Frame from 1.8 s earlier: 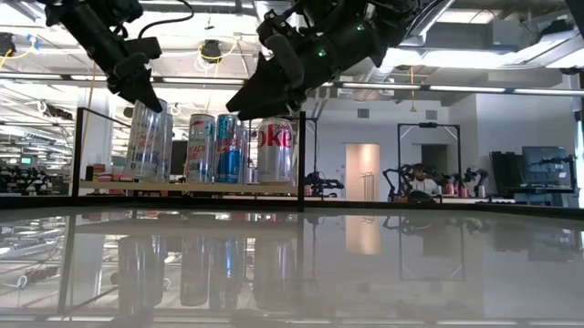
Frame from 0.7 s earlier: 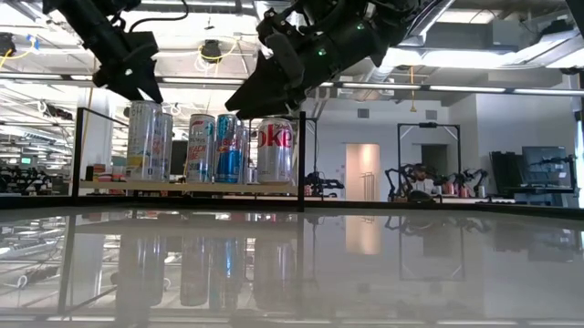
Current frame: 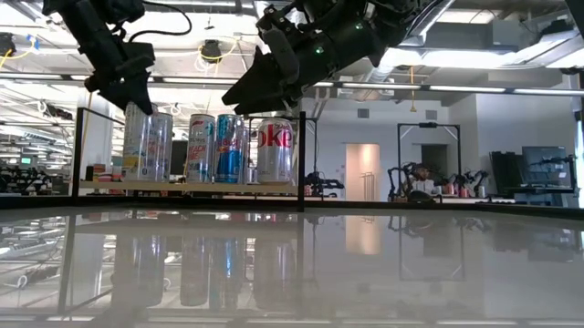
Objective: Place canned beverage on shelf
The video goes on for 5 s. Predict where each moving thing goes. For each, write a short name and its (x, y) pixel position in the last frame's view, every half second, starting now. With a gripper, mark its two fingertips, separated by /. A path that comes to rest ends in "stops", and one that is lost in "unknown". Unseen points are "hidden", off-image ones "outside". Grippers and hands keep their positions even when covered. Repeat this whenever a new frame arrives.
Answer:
robot's left gripper: (137, 115)/(150, 113) (146, 113)/(151, 110) (145, 114)/(151, 111) (157, 98)/(165, 95) (186, 89)/(189, 88) (172, 121)/(172, 121) (148, 129)/(148, 129) (163, 126)/(163, 126) (169, 128)/(169, 128) (148, 126)/(148, 126) (141, 127)/(141, 127)
robot's right gripper: (225, 100)/(237, 111) (212, 88)/(224, 102) (207, 80)/(219, 95) (208, 81)/(220, 96) (211, 85)/(224, 99) (212, 87)/(224, 101) (215, 94)/(226, 105) stops

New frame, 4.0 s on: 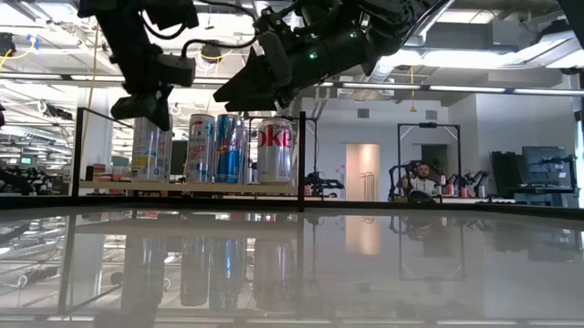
silver Celsius Tropical Vibe can: (149, 140) (146, 141) (143, 141) (140, 141) (137, 141) (137, 141) (137, 141) (138, 141) stops
robot's left gripper: (169, 128)/(169, 128) (148, 126)/(148, 126) (141, 127)/(141, 127) (153, 127)/(153, 127) (136, 131)/(136, 131) (136, 111)/(136, 111) (122, 89)/(122, 89) (126, 91)/(126, 91) (126, 107)/(126, 107) (139, 110)/(139, 110) (174, 93)/(174, 93)

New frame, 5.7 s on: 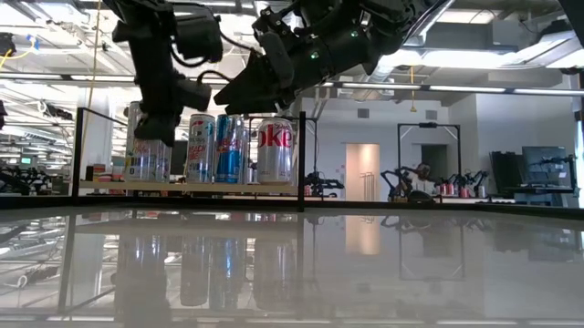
robot's left gripper: (173, 143)/(173, 143) (164, 150)/(164, 150) (153, 150)/(153, 150) (161, 136)/(161, 136) (121, 75)/(121, 75) outside outside outside outside outside outside
robot's right gripper: (217, 99)/(228, 111) (217, 100)/(228, 111) (217, 100)/(228, 111) (217, 100)/(228, 111) (216, 99)/(228, 112) (215, 97)/(229, 114) (209, 88)/(228, 114) (206, 85)/(230, 114) stops

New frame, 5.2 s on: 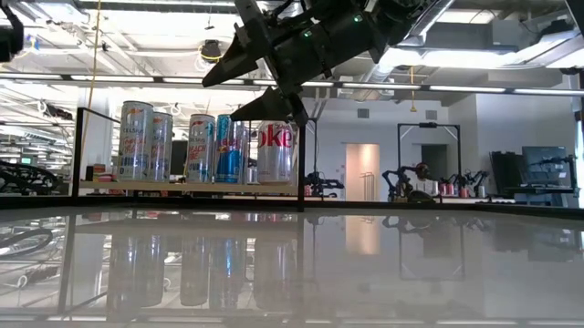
robot's right gripper: (206, 84)/(233, 118) (206, 83)/(232, 116) (204, 81)/(230, 114) (206, 85)/(232, 115) (206, 85)/(231, 115) (205, 83)/(231, 114) (203, 78)/(228, 110) stops

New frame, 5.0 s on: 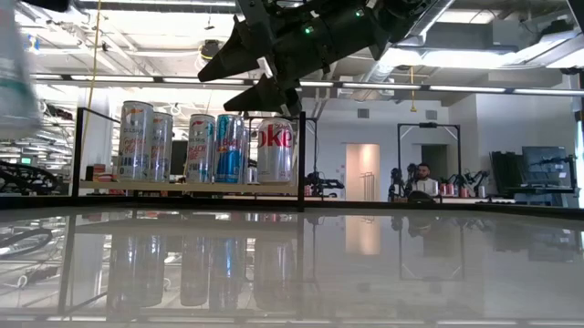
silver Celsius Peach Vibe can: (13, 75) (125, 68) (184, 83) (187, 109) (182, 132) (186, 141) stops
robot's left gripper: outside outside (197, 57)/(190, 53) (194, 77)/(190, 71) (194, 101)/(194, 96) (196, 112)/(198, 107) (195, 112)/(200, 106) (191, 101)/(207, 90) (186, 116)/(205, 113) (184, 118)/(198, 116) (197, 115)/(201, 114)
robot's right gripper: (203, 78)/(227, 108) (226, 109)/(247, 126) (280, 153)/(295, 156) (299, 163)/(307, 172) (319, 175)/(323, 179) (320, 175)/(323, 179) (320, 175)/(323, 179) (319, 175)/(324, 180) (318, 174)/(324, 180) stops

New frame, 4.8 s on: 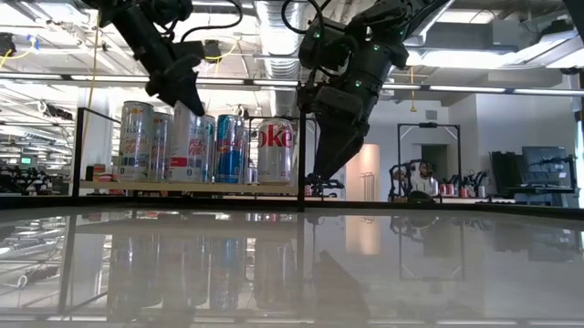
robot's left gripper: (193, 117)/(201, 115) (196, 116)/(200, 115) (194, 115)/(201, 115) (187, 117)/(204, 113) (184, 119)/(198, 117) (196, 116)/(201, 114) (193, 117)/(200, 116) (197, 103)/(207, 102) (182, 108)/(201, 105) (182, 113)/(200, 110) (188, 116)/(202, 114)
robot's right gripper: (316, 173)/(324, 180) (312, 170)/(319, 178) (312, 170)/(319, 178) (312, 170)/(319, 177) (311, 170)/(318, 177) (305, 166)/(313, 175) stops

